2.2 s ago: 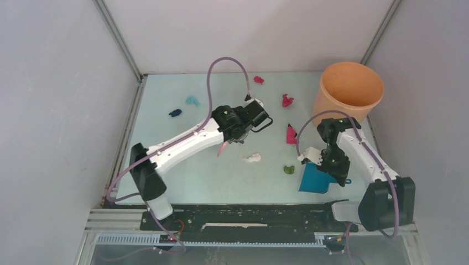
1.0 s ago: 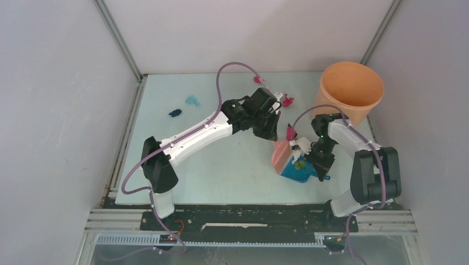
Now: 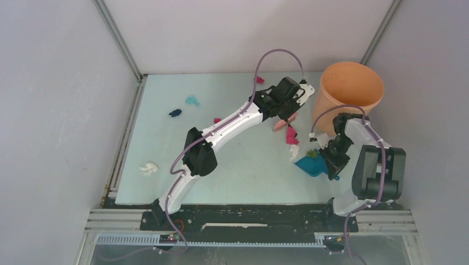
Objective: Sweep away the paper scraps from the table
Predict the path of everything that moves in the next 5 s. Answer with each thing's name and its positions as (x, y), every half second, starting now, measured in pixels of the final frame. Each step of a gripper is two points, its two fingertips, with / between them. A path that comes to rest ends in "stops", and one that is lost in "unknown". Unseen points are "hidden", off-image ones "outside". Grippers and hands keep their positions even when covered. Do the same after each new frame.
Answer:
pink hand brush: (286, 119) (289, 138) (287, 136) (274, 123) (265, 113) (279, 116) (291, 122) (293, 124) (284, 115) (254, 120) (243, 146)
blue dustpan: (314, 165) (308, 161) (306, 154) (302, 152) (303, 152) (303, 157) (302, 154) (301, 151) (298, 144) (299, 138) (304, 124)
green paper scrap: (312, 154) (309, 153) (309, 146) (307, 146) (308, 146) (309, 152) (307, 150) (308, 147) (306, 144) (309, 141) (314, 128)
white paper scrap: (294, 152) (295, 156) (297, 150) (294, 145) (295, 145) (296, 151) (295, 148) (296, 148) (295, 146) (296, 144) (301, 131)
large pink paper scrap: (292, 135) (303, 148) (306, 141) (304, 137) (305, 136) (304, 141) (304, 140) (305, 137) (304, 134) (306, 130) (311, 117)
black paper scrap: (290, 129) hidden hidden (291, 133) (288, 131) (288, 130) (294, 136) (297, 141) (294, 136) (295, 133) (301, 119)
robot's left gripper: (289, 113)/(289, 113) (291, 130)/(291, 130) (285, 128)/(285, 128) (265, 114)/(265, 114) (259, 107)/(259, 107) (278, 113)/(278, 113) (290, 120)/(290, 120) (290, 119)/(290, 119) (281, 111)/(281, 111) (246, 116)/(246, 116) (231, 142)/(231, 142)
robot's right gripper: (332, 178)/(332, 178) (324, 174)/(324, 174) (321, 168)/(321, 168) (316, 164)/(316, 164) (319, 165)/(319, 165) (321, 171)/(321, 171) (317, 168)/(317, 168) (315, 164)/(315, 164) (312, 162)/(312, 162) (314, 160)/(314, 160) (318, 150)/(318, 150)

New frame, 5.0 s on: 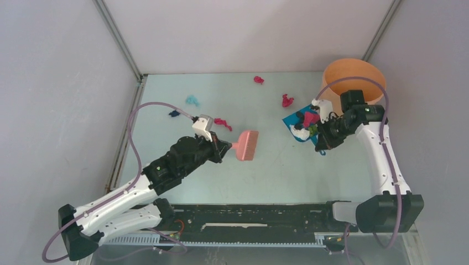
pink hand brush: (243, 146) (243, 154) (240, 163) (234, 160) (209, 146) hidden (155, 168) (178, 164) (219, 143) (213, 123) hidden
blue dustpan: (303, 125) (327, 90) (364, 74) (379, 77) (388, 56) (347, 72) (303, 138) (284, 164) (275, 164) (273, 162) (273, 160)
green paper scrap: (313, 130) (335, 95) hidden hidden hidden hidden hidden hidden hidden hidden hidden
white paper scrap: (300, 132) (322, 95) (358, 78) hidden hidden hidden hidden hidden hidden hidden hidden
white paper scrap: hidden (148, 168) (148, 168) (148, 168) hidden hidden hidden hidden (252, 150) stops
large pink paper scrap: (310, 119) (335, 83) (369, 65) hidden hidden hidden hidden hidden hidden hidden hidden
black paper scrap: (300, 121) (324, 84) (361, 66) hidden hidden hidden hidden hidden hidden hidden hidden
robot's left gripper: (230, 144)/(230, 144) (229, 152)/(229, 152) (228, 160)/(228, 160) (226, 160)/(226, 160) (193, 143)/(193, 143) (159, 140)/(159, 140) (158, 149)/(158, 149) (183, 152)/(183, 152) (222, 134)/(222, 134) (202, 105)/(202, 105) (195, 88)/(195, 88)
robot's right gripper: (319, 148)/(319, 148) (339, 115)/(339, 115) (383, 95)/(383, 95) (398, 84)/(398, 84) (422, 66)/(422, 66) (358, 94)/(358, 94) (318, 158)/(318, 158) (307, 179)/(307, 179) (294, 177)/(297, 171) (300, 186)/(304, 178) (299, 177)/(300, 175)

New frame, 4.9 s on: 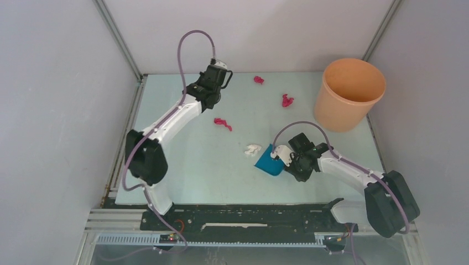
pink hand brush: hidden (169, 87) hidden (237, 120) (250, 128) (213, 109) hidden hidden (214, 125) (256, 140) (264, 146)
blue dustpan: (272, 161) (275, 157) (277, 157) (277, 163) (270, 165) (267, 166) stops
white paper scrap: (252, 150) (252, 150) (252, 150) (252, 150) (260, 152) (262, 153) (262, 153) (262, 153) (261, 154) (266, 156) (267, 156)
light blue paper scrap: hidden (193, 101) (197, 104) (223, 132) (246, 157) (250, 162) (250, 162) (250, 162) (249, 163) (249, 166) (248, 166)
dark blue paper scrap: hidden (175, 113) hidden (175, 113) (175, 113) hidden hidden hidden (213, 136) (256, 161) (262, 167)
long pink paper scrap: (223, 124) (223, 124) (223, 124) (234, 136) (258, 157) (263, 164) (263, 164) (262, 164) (262, 165) (267, 173) (267, 174)
robot's left gripper: (195, 91)/(195, 91) (177, 79)/(177, 79) (206, 83)/(206, 83) (238, 105)/(238, 105) (253, 125)/(253, 125) (212, 96)/(212, 96) (178, 95)/(178, 95) (193, 96)/(193, 96) (224, 117)/(224, 117) (256, 131)/(256, 131) (266, 141)/(266, 141)

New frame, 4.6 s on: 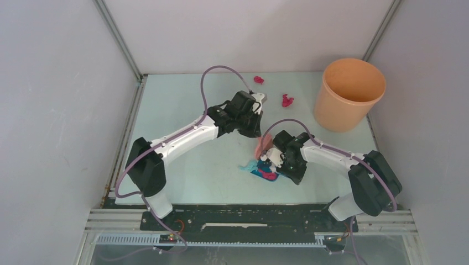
pink hand brush: (262, 143) (264, 147) (242, 145) (229, 149) (247, 152) (261, 155) (264, 144) (254, 130) (236, 132) (231, 140) (231, 147)
blue dustpan: (267, 169) (267, 169) (267, 168) (267, 168) (267, 170) (268, 171) (272, 165) (276, 156) (283, 141) (301, 120) (324, 97)
white paper scrap: (267, 157) (267, 156) (268, 155) (268, 155) (268, 157) (269, 159) (276, 154) (282, 150) (290, 137) (309, 117) (333, 95)
light blue paper scrap: (248, 166) (247, 166) (243, 165) (242, 165) (250, 168) (259, 174) (263, 168) (260, 158) (264, 142) (283, 116) (306, 88)
dark blue paper scrap: (262, 165) (262, 167) (263, 165) (264, 165) (264, 168) (269, 171) (272, 164) (274, 157) (280, 142) (298, 120) (321, 96)
long pink paper scrap: (267, 174) (267, 174) (266, 173) (265, 172) (268, 175) (272, 178) (276, 172) (278, 165) (284, 151) (301, 129) (322, 104)
robot's left gripper: (260, 135)/(260, 135) (265, 140)/(265, 140) (244, 132)/(244, 132) (237, 139)/(237, 139) (254, 145)/(254, 145) (263, 145)/(263, 145) (262, 131)/(262, 131) (248, 120)/(248, 120) (225, 125)/(225, 125) (222, 141)/(222, 141) (224, 143)/(224, 143)
robot's right gripper: (297, 182)/(298, 180) (298, 182)/(299, 180) (297, 181)/(298, 179) (297, 181)/(298, 178) (297, 182)/(298, 179) (299, 185)/(299, 183) (301, 181)/(302, 178) (303, 176)/(304, 173) (308, 167)/(309, 165) (317, 145)/(319, 143) (333, 127)/(335, 126)

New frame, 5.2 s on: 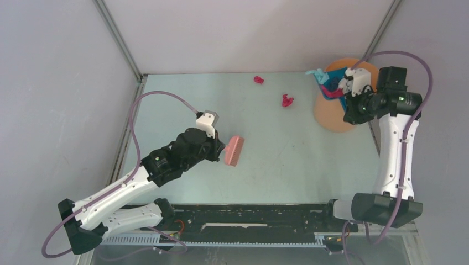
pink hand brush: (232, 150) (233, 151) (233, 152) (234, 149) (249, 126) (268, 98) (278, 100) (275, 106) (250, 119) (255, 91) (260, 84)
blue dustpan: (335, 86) (367, 67) (381, 62) (387, 60) (357, 95) (314, 144) (312, 142) (313, 138) stops
white paper scrap: (344, 84) (366, 72) hidden hidden hidden hidden hidden hidden hidden hidden hidden
light blue paper scrap: (318, 75) (340, 63) hidden hidden hidden hidden hidden hidden hidden hidden hidden
dark blue paper scrap: (332, 83) (353, 72) hidden hidden hidden hidden hidden hidden hidden hidden hidden
long pink paper scrap: (332, 92) (353, 81) hidden hidden hidden hidden hidden hidden hidden hidden hidden
crumpled pink paper scrap: (287, 100) (287, 100) (287, 100) (287, 100) (287, 100) (287, 100) (282, 105) (273, 114) (252, 134) (248, 136) (248, 136)
robot's left gripper: (224, 145)/(224, 145) (225, 146)/(225, 146) (225, 146)/(225, 146) (226, 144)/(226, 144) (241, 121)/(241, 121) (259, 94)/(259, 94) (277, 87)/(277, 87) (260, 105)/(260, 105) (232, 125)/(232, 125) (245, 84)/(245, 84) (251, 82)/(251, 82)
robot's right gripper: (347, 119)/(350, 118) (387, 99)/(390, 98) (401, 92)/(402, 89) (417, 82)/(419, 79) (383, 122)/(386, 120) (334, 175)/(336, 174) (331, 172)/(334, 171) (329, 167)/(332, 165) stops

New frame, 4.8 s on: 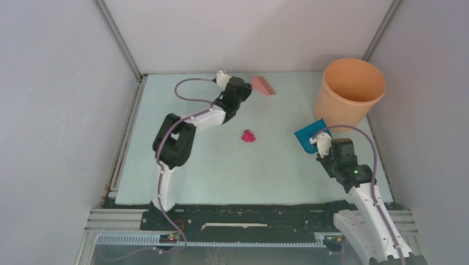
pink hand brush: (261, 86) (257, 81) (243, 100) (236, 112) (239, 104) (242, 96) (226, 117) (210, 101) (225, 90) (232, 100) (219, 133)
small pink paper scrap: (259, 80) hidden (248, 86) (248, 86) (248, 86) (248, 86) (238, 98) (235, 101) (235, 101) hidden hidden
robot's left gripper: (249, 85)/(249, 85) (245, 82)/(245, 82) (230, 101)/(230, 101) (216, 127)/(216, 127) (225, 79)/(225, 79) (232, 94)/(232, 94) (211, 120)/(211, 120) (193, 110)/(193, 110) (218, 89)/(218, 89) (220, 99)/(220, 99) (203, 136)/(203, 136)

